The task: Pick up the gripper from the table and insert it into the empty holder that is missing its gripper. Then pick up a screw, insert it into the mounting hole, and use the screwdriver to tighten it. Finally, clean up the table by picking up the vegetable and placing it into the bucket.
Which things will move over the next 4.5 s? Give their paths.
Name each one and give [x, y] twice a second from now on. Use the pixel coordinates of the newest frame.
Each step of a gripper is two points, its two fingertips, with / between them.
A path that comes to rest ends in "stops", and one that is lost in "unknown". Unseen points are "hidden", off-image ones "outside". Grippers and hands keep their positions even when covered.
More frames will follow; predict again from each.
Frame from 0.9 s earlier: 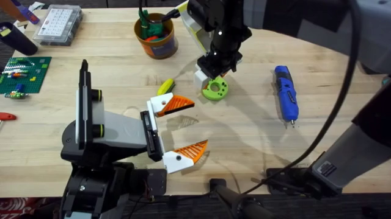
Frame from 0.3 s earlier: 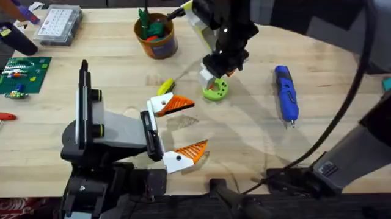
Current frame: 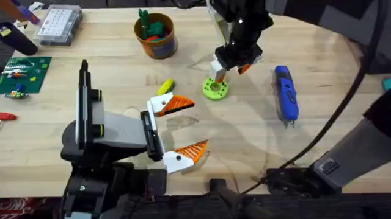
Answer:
right gripper with orange fingers: [221, 83]/[239, 74] [221, 88]/[241, 80] [217, 89]/[236, 81] [215, 90]/[233, 81] [215, 90]/[232, 83] [216, 89]/[228, 84] [216, 89]/[225, 86] [218, 87]/[223, 85] [219, 86]/[223, 85] [220, 84]/[223, 83]

